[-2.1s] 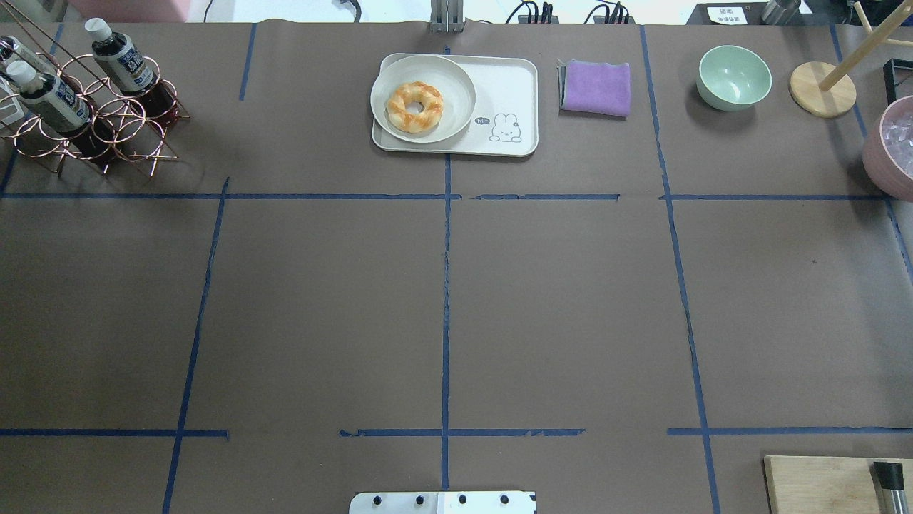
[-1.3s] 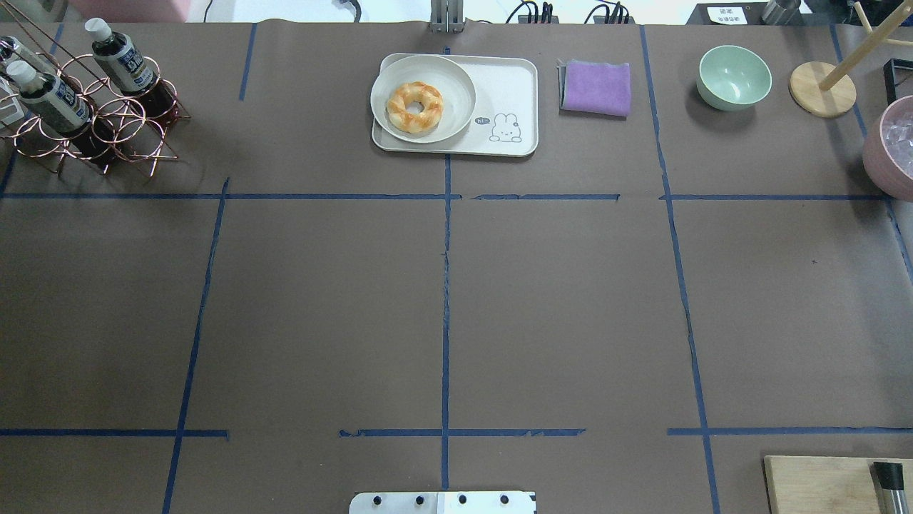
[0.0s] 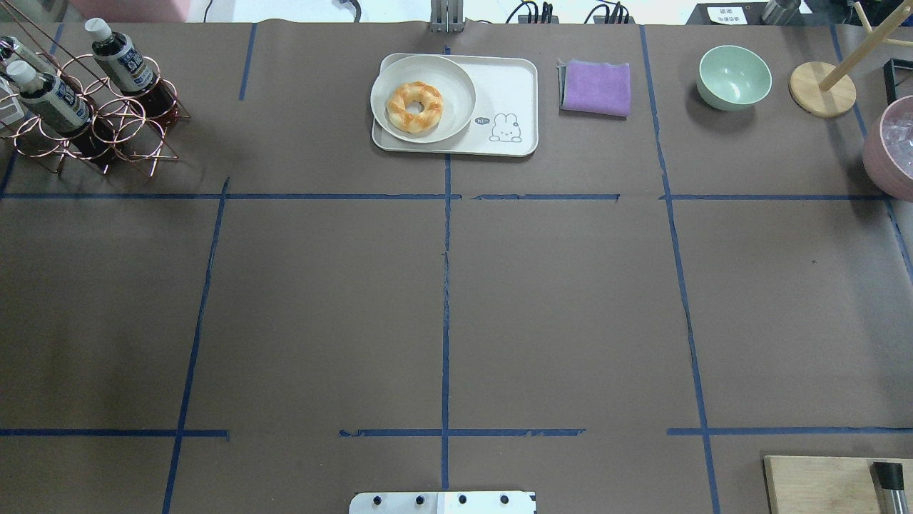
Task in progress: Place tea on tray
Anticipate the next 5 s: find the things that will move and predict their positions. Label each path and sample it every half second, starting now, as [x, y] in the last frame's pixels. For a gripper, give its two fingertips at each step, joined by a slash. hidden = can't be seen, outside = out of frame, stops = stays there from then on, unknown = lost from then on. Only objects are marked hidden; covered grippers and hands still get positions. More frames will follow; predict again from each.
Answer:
dark tea bottle with white cap: [64, 111] [64, 111] [64, 111] [64, 111] [64, 111] [64, 111] [64, 111] [66, 111] [66, 110] [60, 104] [44, 94]
robot's left gripper: outside outside outside/[9, 107] outside/[31, 83] outside/[46, 73] [5, 69]/[54, 75] [8, 72]/[53, 77] [20, 72]/[45, 75] [20, 70]/[41, 73] [8, 56]/[29, 58] outside/[3, 41]

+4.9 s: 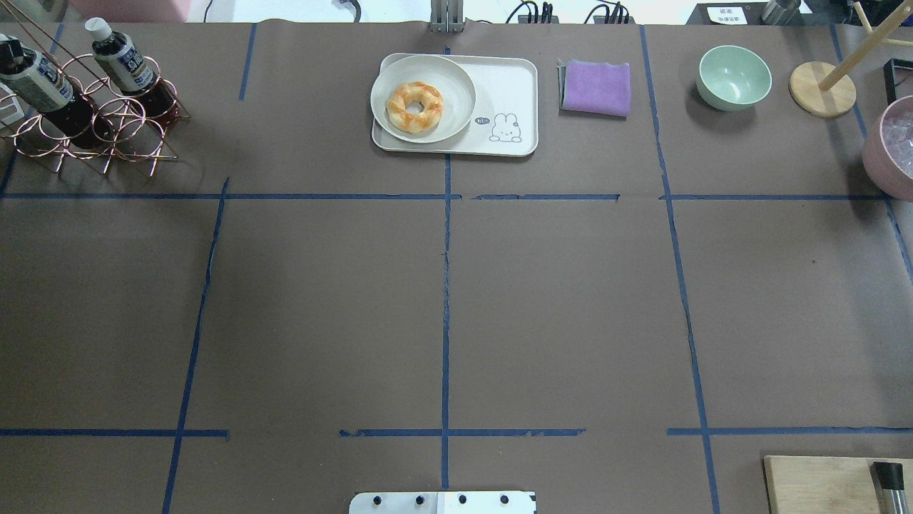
dark tea bottle with white cap: [54, 97] [21, 88] [9, 94] [112, 117] [215, 140] [340, 193] [405, 213] [436, 223] [443, 227] stops
robot's left gripper: outside/[16, 47] outside outside outside [121, 63]/[146, 62] [308, 146]/[333, 144] [385, 173]/[408, 172] [407, 181]/[430, 180] [419, 185]/[441, 184] [405, 186]/[460, 183] [378, 181]/[446, 179]

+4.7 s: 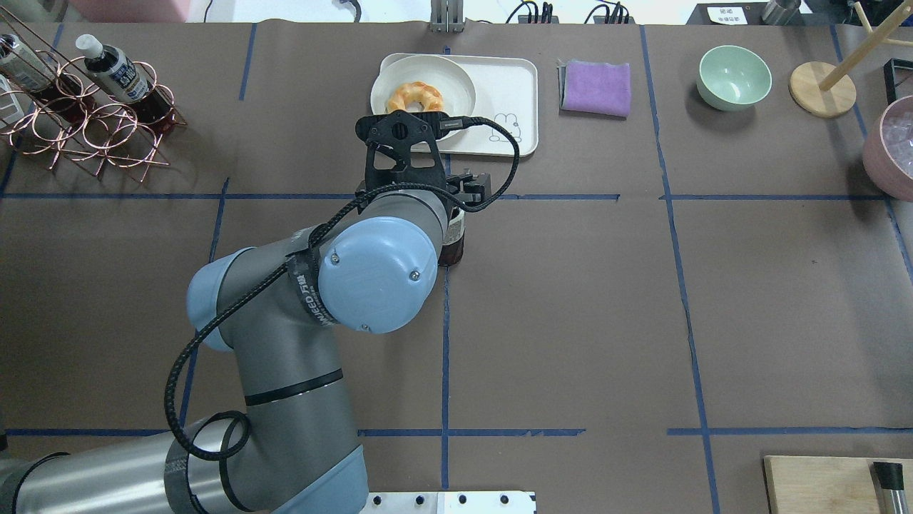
robot's left gripper: [398, 183]/[464, 180] [339, 180]/[407, 179] [216, 183]/[285, 188] [120, 192]/[191, 201] outside/[66, 212] outside outside stops
robot's right gripper: outside outside [783, 126]/[843, 133] [604, 134]/[671, 143] [495, 171]/[565, 180] [435, 197]/[502, 203] [419, 192]/[483, 197] [421, 191]/[478, 195] [432, 194]/[468, 196] [436, 194]/[460, 196] [445, 163]/[468, 165]

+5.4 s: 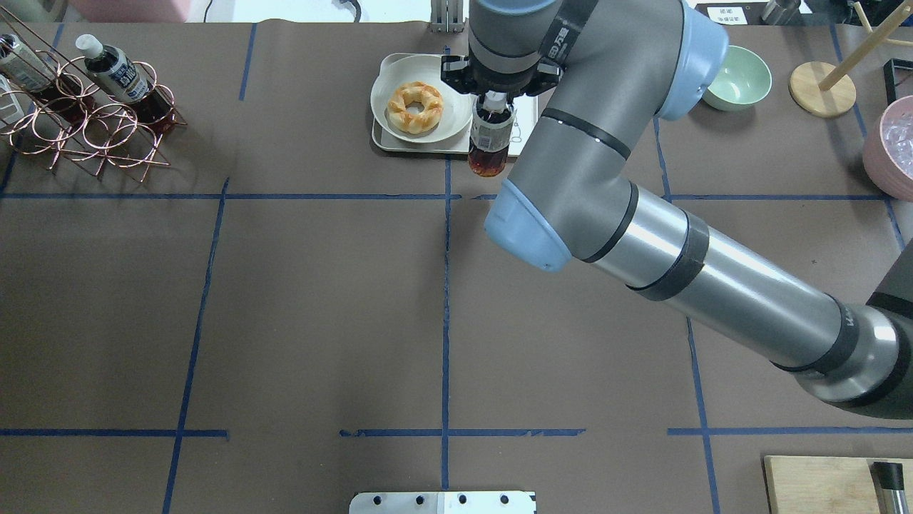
dark tea bottle with white cap: [491, 133] [512, 79] [515, 71] stops
robot's right gripper: [487, 94]/[510, 95] [509, 39]/[531, 39] [516, 29]/[536, 28] [515, 29]/[535, 29] [506, 17]/[558, 17] [540, 5]/[601, 10] [693, 87]/[758, 81] [890, 148]/outside outside outside outside

